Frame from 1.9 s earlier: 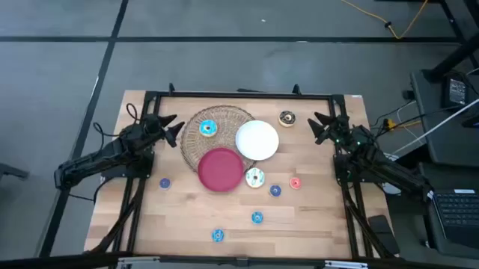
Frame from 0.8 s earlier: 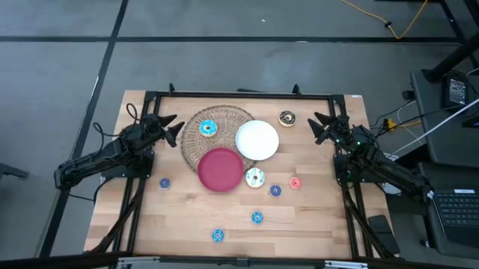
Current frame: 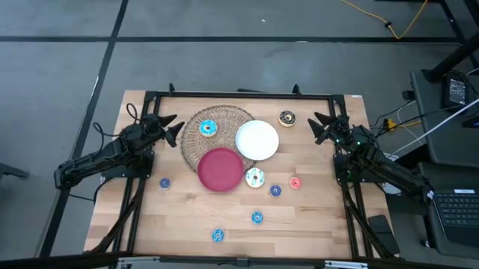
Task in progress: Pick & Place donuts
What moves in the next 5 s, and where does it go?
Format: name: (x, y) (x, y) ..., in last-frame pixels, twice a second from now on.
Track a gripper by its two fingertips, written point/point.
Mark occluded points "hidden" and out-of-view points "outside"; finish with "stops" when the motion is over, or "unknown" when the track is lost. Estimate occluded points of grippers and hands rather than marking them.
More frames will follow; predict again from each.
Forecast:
robot's right gripper: (308, 119)/(315, 113) (308, 119)/(315, 113) (308, 119)/(315, 113) (308, 119)/(315, 113) (308, 119)/(315, 113) (312, 116)/(319, 110) (322, 97)/(332, 94) (330, 77)/(341, 80) (322, 72)/(334, 80) (313, 87)/(327, 90) (314, 97)/(328, 94)

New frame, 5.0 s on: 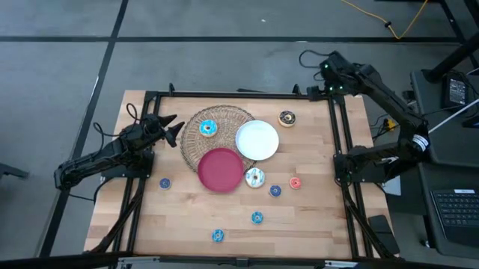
chocolate sprinkled donut: (287, 119) (287, 119) (287, 119) (287, 119) (287, 119) (287, 119) (287, 119) (287, 117) (285, 107) (282, 96) (276, 88)
robot's right gripper: (314, 97)/(328, 94) (304, 115)/(317, 113) (297, 118)/(308, 119) (292, 118)/(303, 120) (288, 118)/(299, 120) (289, 118)/(295, 119) (291, 118)/(294, 119) (292, 117)/(293, 117) (294, 112)/(296, 112) (292, 96)/(292, 96) (281, 86)/(282, 85)

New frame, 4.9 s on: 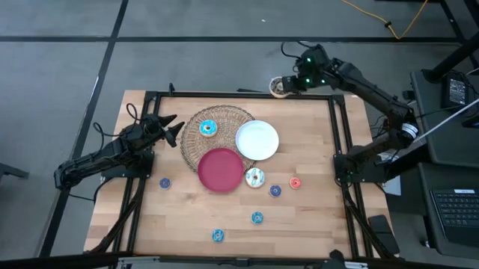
chocolate sprinkled donut: (280, 87) (260, 92) (260, 106) (259, 116) (257, 125) (256, 131) stops
robot's right gripper: (285, 86)/(286, 86) (265, 90)/(266, 90) (264, 105)/(265, 104) (264, 112)/(264, 112) (261, 122)/(262, 122) (260, 128)/(261, 127) (259, 127)/(263, 124) (254, 118)/(261, 113) (249, 105)/(259, 102) (245, 104)/(255, 104) (239, 113)/(250, 112)

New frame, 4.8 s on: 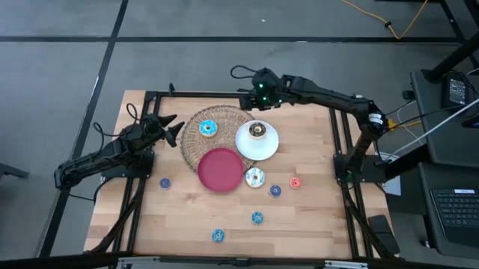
white donut with blue drizzle: (255, 177) (255, 177) (255, 177) (255, 177) (255, 177) (255, 177) (254, 177) (252, 177) (253, 174) (257, 165) (258, 153)
robot's right gripper: (241, 107)/(252, 107) (240, 131)/(251, 130) (246, 159)/(256, 158) (256, 171)/(266, 170) (260, 173)/(270, 172) (258, 180)/(267, 178) (259, 180)/(264, 179) (259, 179)/(260, 179) (260, 175)/(261, 175) (264, 170)/(264, 170) (262, 156)/(262, 156)

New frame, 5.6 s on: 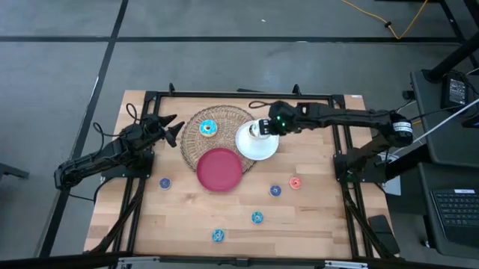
white donut with blue drizzle: (261, 129) (265, 137) (266, 142) (266, 146) stops
robot's right gripper: (268, 131)/(269, 131) (270, 139)/(271, 139) (272, 146)/(273, 146) (270, 147)/(274, 147) (268, 145)/(277, 145) (269, 139)/(278, 139) (271, 152)/(277, 148) (289, 173)/(293, 166) (297, 183)/(302, 175) (300, 185)/(308, 180) (299, 188)/(308, 186)

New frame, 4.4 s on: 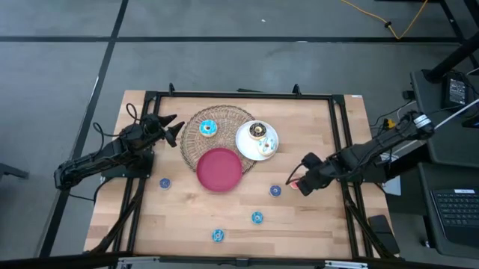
small pink donut: (295, 183) (295, 183) (295, 183) (295, 183) (295, 183) (295, 183) (296, 181) (297, 178) (291, 168) (272, 162) (244, 159)
robot's right gripper: (300, 186)/(308, 180) (298, 188)/(307, 185) (299, 187)/(308, 186) (296, 185)/(305, 184) (294, 183)/(302, 183) (295, 184)/(302, 184) (298, 185)/(301, 185) (299, 178)/(299, 178) (293, 165)/(294, 165) (273, 161)/(274, 160) (248, 158)/(248, 157)

